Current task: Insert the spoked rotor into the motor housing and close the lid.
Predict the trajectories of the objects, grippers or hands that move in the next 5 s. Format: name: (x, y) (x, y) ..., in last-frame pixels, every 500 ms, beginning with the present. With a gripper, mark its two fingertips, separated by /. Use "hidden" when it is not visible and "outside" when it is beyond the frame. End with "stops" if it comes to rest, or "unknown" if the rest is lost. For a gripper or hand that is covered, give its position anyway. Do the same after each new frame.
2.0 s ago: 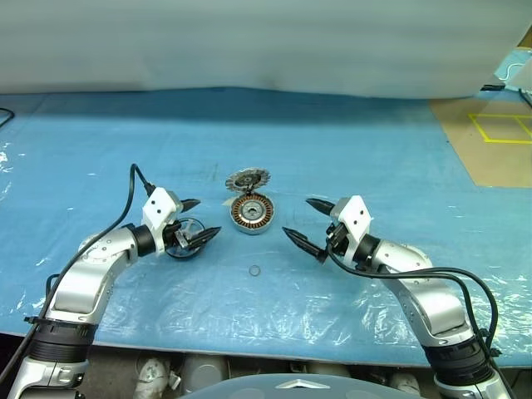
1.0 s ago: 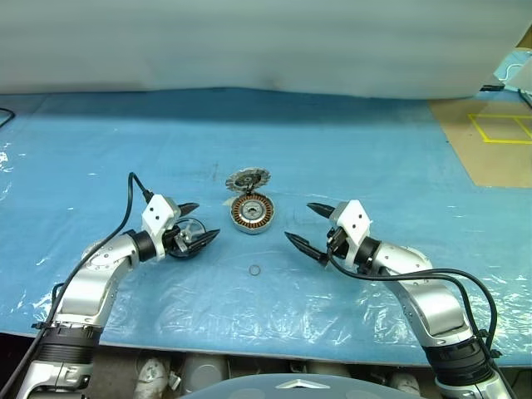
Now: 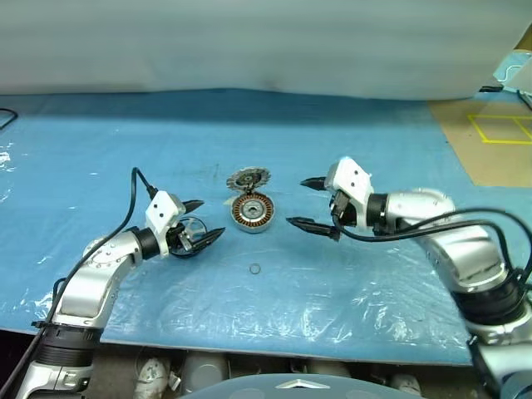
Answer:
motor housing with lid: (251, 204) (251, 204) (251, 204) (251, 204) (245, 201) (245, 201) (245, 201) (247, 201) (264, 205) (294, 223) (299, 231)
left gripper: (205, 201)/(225, 228) (211, 200)/(233, 226) (207, 200)/(229, 226) (202, 197)/(226, 221) (205, 199)/(229, 223) (206, 200)/(230, 224) (206, 202)/(231, 224) (208, 201)/(233, 224) stops
right gripper: (300, 183)/(286, 219) (254, 209)/(267, 251) (244, 207)/(254, 243) (255, 202)/(265, 237) (254, 209)/(266, 244) (254, 210)/(268, 245) (245, 205)/(260, 236) (246, 207)/(259, 234) (261, 210)/(269, 231) (290, 227)/(295, 249) (296, 236)/(294, 262)

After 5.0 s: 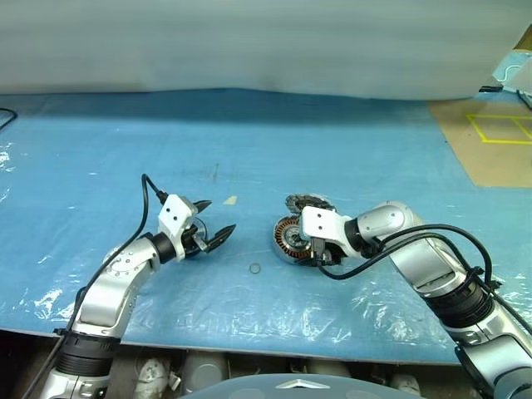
motor housing with lid: (299, 231) (297, 232) (296, 231) (296, 231) (296, 231) (295, 232) (291, 229) (287, 217) (290, 224) (287, 223) (280, 229)
left gripper: (212, 201)/(236, 224) (216, 199)/(240, 223) (219, 194)/(241, 218) (216, 188)/(238, 214) (220, 190)/(241, 216) (223, 191)/(242, 217) (223, 192)/(242, 218) (225, 190)/(244, 216) (228, 191)/(247, 219) (231, 198)/(249, 227) (231, 206)/(247, 237)
right gripper: (296, 236)/(294, 262) (292, 211)/(288, 247) (288, 198)/(271, 228) (263, 211)/(245, 244) (255, 236)/(244, 275) (247, 253)/(242, 293) (251, 253)/(246, 291) (284, 238)/(278, 276) (322, 229)/(315, 261) (323, 199)/(307, 216) (322, 208)/(305, 235)

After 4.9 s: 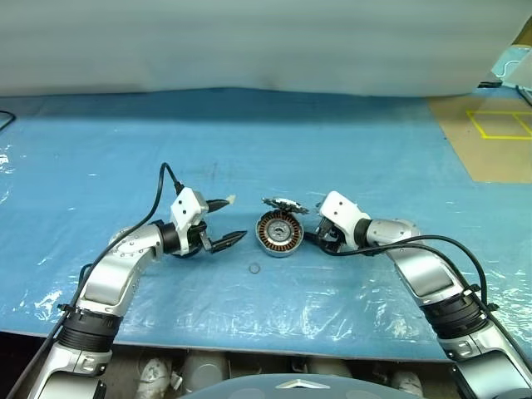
small metal ring: (255, 268) (255, 268) (255, 268) (255, 268) (256, 269) (245, 271) (245, 254) stops
left gripper: (229, 201)/(248, 231) (238, 224)/(244, 263) (249, 244)/(249, 285) (258, 256)/(255, 297) (265, 262)/(262, 286) (253, 269)/(252, 277) (250, 252)/(249, 259) (248, 246)/(249, 260) (247, 240)/(249, 261) (248, 241)/(250, 261) (248, 246)/(249, 258)
right gripper: (318, 206)/(302, 234) (341, 214)/(320, 238) (340, 221)/(318, 241) (341, 225)/(318, 245) stops

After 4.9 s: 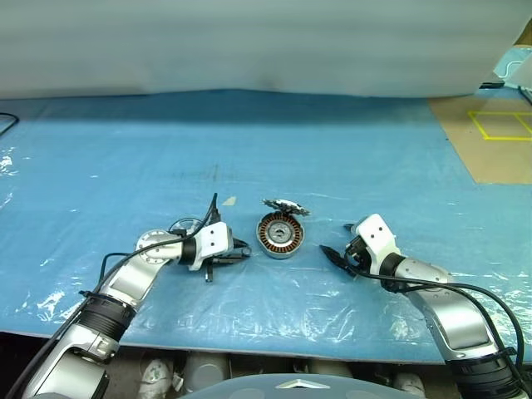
small metal ring: (246, 251) (242, 258) (260, 244) (270, 239) (279, 234) stops
left gripper: (249, 245)/(250, 257) (244, 251)/(246, 263) (263, 237)/(263, 250) (272, 233)/(273, 245) (281, 229)/(282, 239) (276, 235)/(275, 247) (268, 244)/(263, 256) (256, 243)/(255, 247) (253, 244)/(253, 246) (260, 246)/(261, 249) (262, 247)/(263, 250)
right gripper: (343, 225)/(319, 244) (344, 226)/(319, 245) (338, 233)/(314, 254) (334, 238)/(311, 261) (331, 243)/(308, 268) (340, 236)/(320, 257) (353, 227)/(337, 240) (316, 224)/(310, 230) (286, 227)/(284, 230) (280, 233)/(278, 236) (278, 233)/(277, 236)

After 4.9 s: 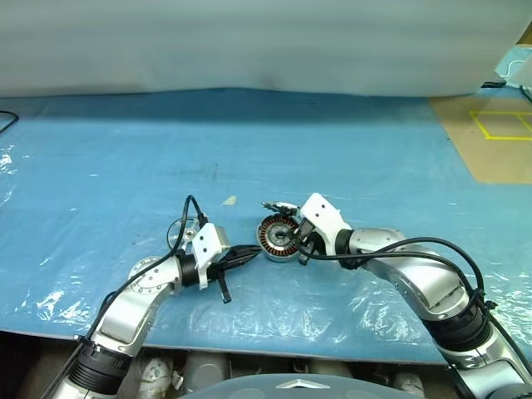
left gripper: (262, 246)/(263, 249) (262, 250)/(263, 253) (262, 253)/(263, 256) (266, 248)/(267, 251) (267, 240)/(268, 243) (257, 228)/(258, 231) (247, 224)/(248, 228) (246, 231)/(247, 235) (246, 238)/(247, 240) (235, 231)/(236, 234) (195, 211)/(196, 216)
right gripper: (278, 234)/(277, 236) (277, 233)/(276, 236) (276, 232)/(275, 235) (278, 232)/(276, 236) (278, 231)/(276, 235) (280, 227)/(278, 230) (279, 228)/(277, 231) (277, 230)/(275, 233) (277, 229)/(275, 233) (286, 232)/(284, 236) (297, 242)/(295, 246)

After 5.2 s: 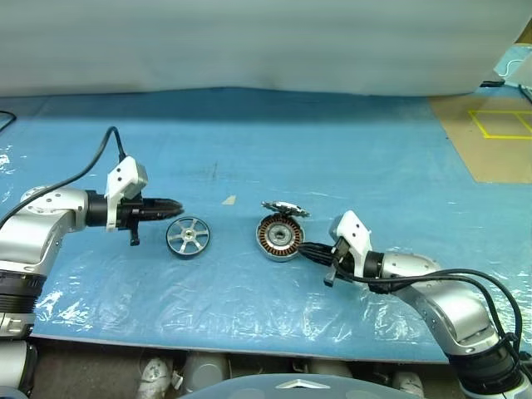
spoked rotor: (188, 237) (188, 237) (188, 237) (188, 237) (186, 237) (183, 238) (183, 237) (193, 233) (219, 234) (256, 238) (277, 229)
left gripper: (182, 204)/(184, 211) (185, 214)/(186, 235) (187, 225)/(187, 248) (195, 215)/(198, 253) (189, 218)/(193, 252) (183, 221)/(188, 252) (181, 223)/(185, 250) (193, 222)/(194, 242) (219, 223)/(218, 240) (257, 228)/(253, 244) (279, 220)/(274, 234)
right gripper: (298, 244)/(297, 248) (307, 245)/(305, 249) (315, 248)/(313, 251) (314, 247)/(313, 250) (314, 250)/(312, 253) (313, 253)/(311, 257) (312, 255)/(311, 259) stops

